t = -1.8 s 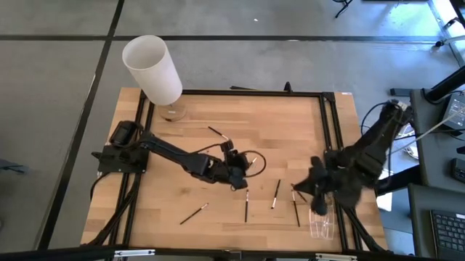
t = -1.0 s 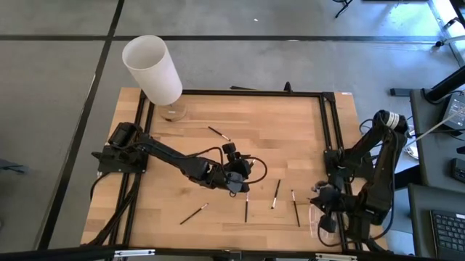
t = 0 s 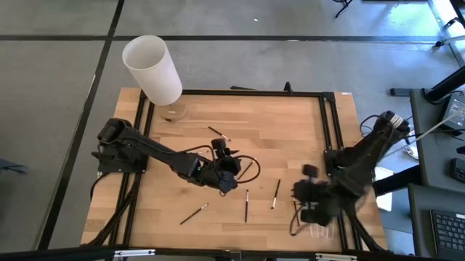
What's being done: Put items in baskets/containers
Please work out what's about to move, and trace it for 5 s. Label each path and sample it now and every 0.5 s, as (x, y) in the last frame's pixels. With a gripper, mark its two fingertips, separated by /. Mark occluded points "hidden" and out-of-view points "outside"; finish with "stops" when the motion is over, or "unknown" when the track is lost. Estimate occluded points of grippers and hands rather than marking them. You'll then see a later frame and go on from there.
black makeup brush: (276, 194) hidden hidden hidden hidden hidden hidden (265, 201) (262, 207) hidden hidden
black makeup brush: (246, 206) (246, 206) (246, 206) (246, 206) (246, 206) (246, 206) (246, 206) (242, 205) (232, 203) (222, 201) (213, 199)
robot's left gripper: (238, 151)/(240, 159) (226, 145)/(229, 152) (224, 145)/(228, 152) (224, 145)/(227, 152) (223, 146)/(227, 153) (223, 146)/(227, 153) (223, 149)/(226, 156) (223, 149)/(226, 156) (223, 148)/(226, 155) (222, 152)/(223, 159) (221, 153)/(222, 160)
robot's right gripper: (291, 196)/(291, 191) (279, 201)/(277, 197) (279, 197)/(276, 194) (274, 203)/(271, 200) (273, 201)/(273, 201) (269, 200)/(268, 199) (258, 192)/(258, 191) (280, 194)/(280, 194) (271, 207)/(271, 204) (263, 206)/(259, 202) (263, 209)/(262, 207)

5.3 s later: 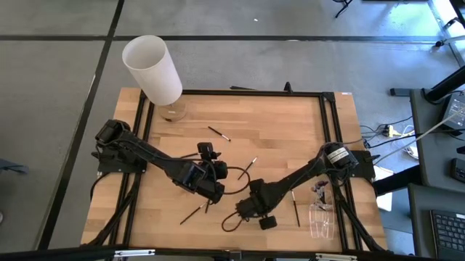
black makeup brush: hidden (264, 197) (312, 202) (317, 205) (308, 209) (286, 210) (279, 207) hidden hidden hidden (304, 202)
robot's right gripper: (262, 208)/(262, 206) (269, 196)/(269, 195) (314, 202)/(314, 201) (317, 208)/(318, 207) (319, 213)/(321, 208) (317, 208)/(318, 203) (279, 207)/(279, 202) (273, 214)/(272, 209) (274, 211)/(273, 208) (270, 206)/(270, 205) (290, 200)/(290, 199)

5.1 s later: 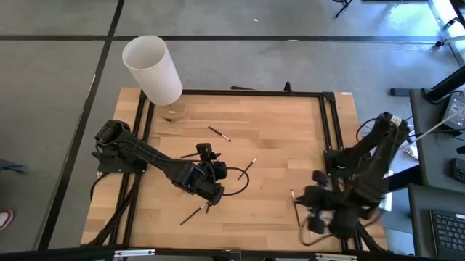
black makeup brush: (304, 202) (314, 210) (320, 211) hidden hidden hidden hidden (320, 210) stops
robot's left gripper: (220, 154)/(222, 161) (220, 154)/(222, 161) (220, 153)/(223, 161) (220, 153)/(223, 161) (220, 153)/(223, 161) (213, 152)/(215, 159) (198, 147)/(199, 154) (196, 152)/(197, 154) (199, 146)/(199, 147) (227, 141)/(227, 142) (235, 142)/(235, 142)
robot's right gripper: (296, 201)/(296, 200) (309, 212)/(309, 211) (310, 211)/(310, 210) (316, 205)/(316, 202) (290, 187)/(291, 184) (256, 171)/(257, 170) (253, 175)/(253, 174) (253, 176)/(254, 176) (250, 171)/(250, 171) (249, 160)/(249, 160) (247, 161)/(248, 157)

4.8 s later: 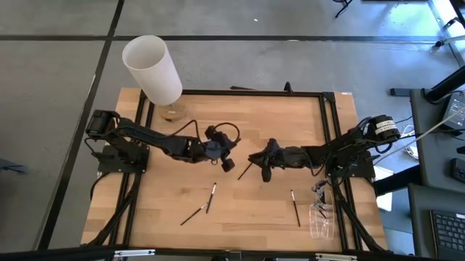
black makeup brush: hidden hidden hidden hidden (232, 142) (237, 143) (241, 147) (243, 152) (243, 157) stops
robot's left gripper: (235, 143)/(236, 144) (230, 138)/(231, 139) (229, 137)/(230, 138) (231, 136)/(232, 137) (235, 138)/(235, 139) (240, 140)/(241, 141) (243, 143)/(243, 144) (244, 147)/(244, 148) (245, 152)/(245, 153) stops

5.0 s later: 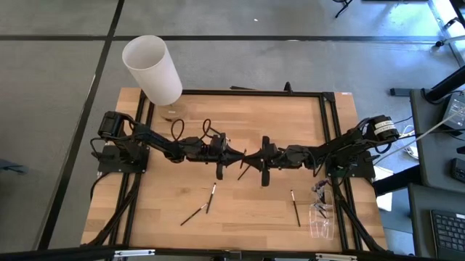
black makeup brush: (243, 159) (243, 159) (260, 168) (294, 194) (322, 205) (322, 206) (322, 207) (322, 207) (322, 207) (324, 208) (327, 208)
robot's left gripper: (245, 155)/(245, 156) (245, 155)/(245, 158) (243, 163)/(240, 172) (242, 164)/(241, 173) (242, 161)/(241, 171) (242, 160)/(241, 170) (241, 155)/(242, 164) (241, 158)/(241, 166) (240, 157)/(240, 165) stops
robot's right gripper: (242, 161)/(242, 159) (242, 160)/(242, 159) (255, 169)/(255, 168) (293, 196)/(293, 195) (319, 207)/(319, 206) (324, 210)/(326, 205) (305, 201)/(308, 197) (292, 189)/(296, 185) (291, 206)/(296, 199) (293, 204)/(296, 199) (290, 203)/(291, 203)

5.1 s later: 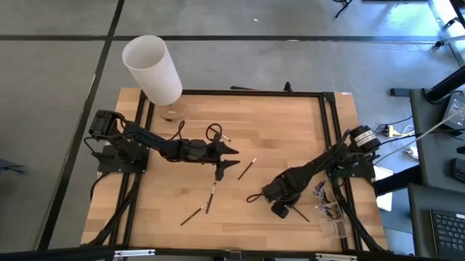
black makeup brush: (295, 209) hidden (332, 223) (332, 224) hidden hidden (320, 228) (321, 225) (328, 223) (333, 221) (332, 219)
robot's right gripper: (288, 203)/(288, 202) (286, 211)/(286, 211) (316, 215)/(316, 215) (328, 226)/(328, 225) (329, 230)/(329, 229) (322, 220)/(322, 219) (318, 228)/(317, 226) (313, 224)/(313, 222) (325, 227)/(325, 226) (329, 224)/(329, 219) (333, 226)/(333, 223)

